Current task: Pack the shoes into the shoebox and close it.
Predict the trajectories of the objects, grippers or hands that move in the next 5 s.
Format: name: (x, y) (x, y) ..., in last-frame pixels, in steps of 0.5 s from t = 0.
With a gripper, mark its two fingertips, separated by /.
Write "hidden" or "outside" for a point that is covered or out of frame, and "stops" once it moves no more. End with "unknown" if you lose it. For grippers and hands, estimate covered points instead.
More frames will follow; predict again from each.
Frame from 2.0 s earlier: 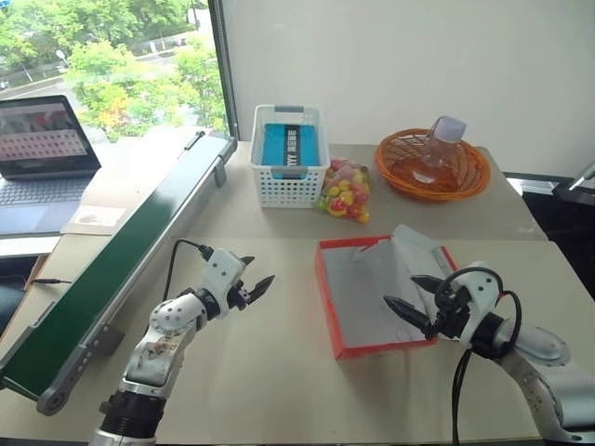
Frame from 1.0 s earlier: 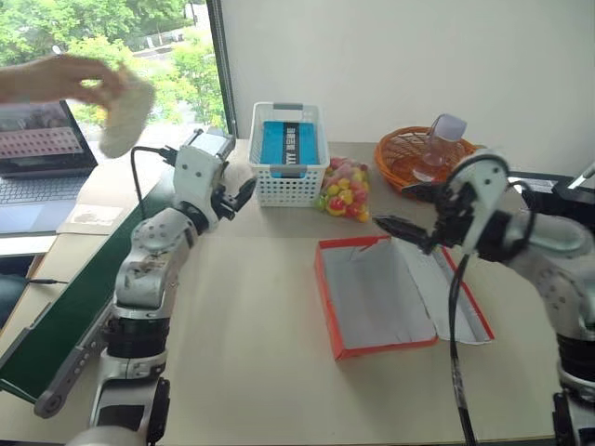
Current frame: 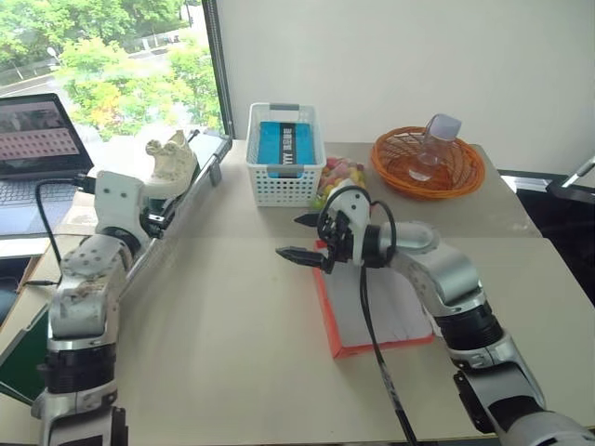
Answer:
cream clog shoe: (173, 168) (147, 195) (123, 223) (152, 202) (240, 121) (327, 123) (326, 141) (330, 144) (390, 139) (377, 230) (409, 282)
left gripper: (143, 192)/(181, 200) (113, 205)/(149, 210) (113, 209)/(145, 213) (152, 189)/(178, 191) (236, 117)/(266, 120) (330, 114)/(358, 120) (340, 126)/(368, 133) (344, 130)/(373, 140) (314, 138)/(340, 166) (304, 164)/(329, 192) (307, 172)/(335, 199)
right gripper: (294, 219)/(275, 250) (292, 221)/(276, 253) (298, 217)/(279, 250) (306, 193)/(289, 217) (322, 138)/(313, 138) (364, 105)/(357, 106) (371, 106)/(364, 107) (373, 108)/(366, 109) (435, 96)/(429, 97) (385, 177)/(378, 181) (395, 231)/(390, 237)

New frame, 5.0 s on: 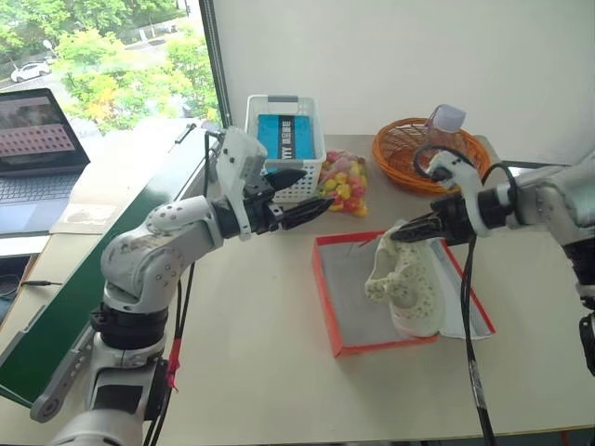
cream clog shoe: (409, 282) (416, 288) (412, 287) (410, 284) (390, 291) stops
cream clog shoe: hidden hidden hidden hidden hidden hidden hidden (192, 142) (166, 170) (140, 201) (130, 216)
red shoebox with hinged lid: (392, 294) (416, 283) (416, 282) (416, 280) (394, 293) stops
left gripper: (307, 172)/(335, 199) (298, 174)/(328, 200) (294, 171)/(325, 196) (297, 172)/(328, 198) (294, 170)/(325, 196) (232, 200)/(264, 219) (171, 211)/(209, 221) (148, 211)/(189, 217) (118, 212)/(158, 214) (102, 233)/(143, 236) (100, 239)/(139, 244)
right gripper: (395, 231)/(390, 237) (392, 247)/(388, 254) (383, 242)/(378, 253) (397, 193)/(388, 233) (392, 191)/(369, 219) (353, 184)/(332, 210) (318, 209)/(299, 234) (294, 227)/(274, 252) (299, 222)/(277, 247) (299, 217)/(277, 243) (304, 232)/(285, 261)

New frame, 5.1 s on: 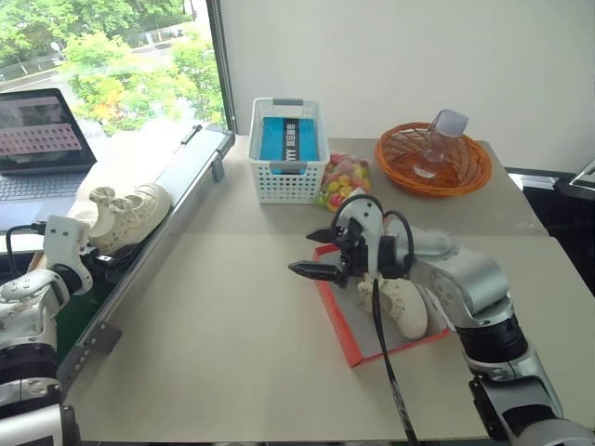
cream clog shoe: (390, 291) (393, 293) (390, 291) (390, 291) (390, 291) (390, 291) (394, 291) (399, 291) (413, 299) (418, 308) (410, 305)
cream clog shoe: (128, 218) (181, 157) (282, 116) (339, 130) (359, 157) (378, 184) (373, 250) (368, 279) (378, 304) (384, 322) (379, 319)
red shoebox with hinged lid: (394, 293) (397, 295) (394, 293) (394, 293) (394, 293) (394, 293) (395, 293) (396, 293) (404, 303) (407, 314) (400, 311)
left gripper: (100, 239)/(139, 244) (162, 187)/(191, 190) (257, 151)/(282, 156) (293, 158)/(319, 168) (285, 173)/(312, 191) (276, 188)/(305, 213) (269, 195)/(299, 219) (272, 198)/(301, 222) (273, 198)/(303, 223) (276, 199)/(305, 225) (281, 203)/(310, 230)
right gripper: (306, 236)/(287, 266) (316, 217)/(298, 239) (347, 159)/(333, 167) (367, 137)/(358, 139) (378, 152)/(370, 157) (390, 168)/(382, 174) (381, 231)/(373, 237) (376, 258)/(366, 265) (380, 281)/(371, 291) (377, 295)/(371, 309) (363, 283)/(350, 308)

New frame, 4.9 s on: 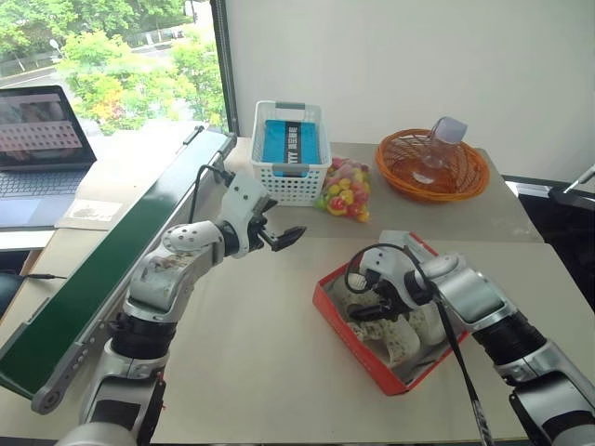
red shoebox with hinged lid: (400, 311) (402, 312) (403, 312) (401, 310) (399, 310) (395, 308) (406, 297) (414, 291) (397, 307) (391, 314) (391, 316)
left gripper: (278, 202)/(307, 228) (299, 210)/(324, 242) (325, 219)/(341, 257) (350, 224)/(356, 267) (334, 225)/(342, 268) (323, 219)/(335, 261) (321, 208)/(336, 250) (322, 204)/(336, 245) (322, 202)/(336, 243) (316, 203)/(332, 242) (303, 207)/(324, 242)
right gripper: (362, 293)/(351, 315) (390, 258)/(371, 283) (451, 280)/(434, 295) (513, 360)/(505, 359) (495, 344)/(486, 342) (464, 321)/(456, 321) (495, 287)/(488, 286) (503, 260)/(495, 261) (435, 273)/(427, 276) (396, 284)/(388, 289) (392, 273)/(382, 283)

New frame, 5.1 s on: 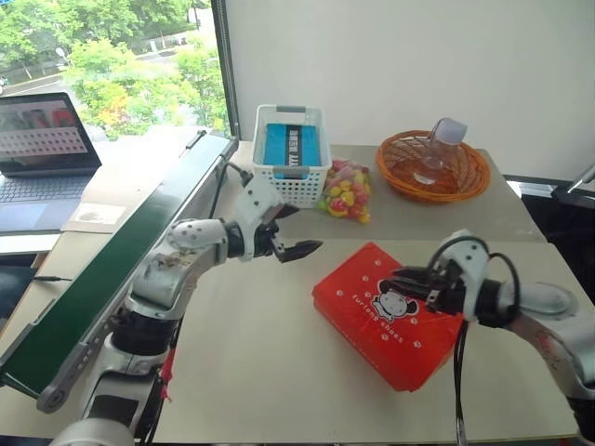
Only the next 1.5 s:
left gripper: (300, 208)/(323, 242) (282, 240)/(305, 271) (268, 264)/(292, 293) (260, 279)/(284, 307)
right gripper: (391, 271)/(380, 282) (419, 277)/(399, 295) (438, 292)/(411, 312) (449, 302)/(418, 321)

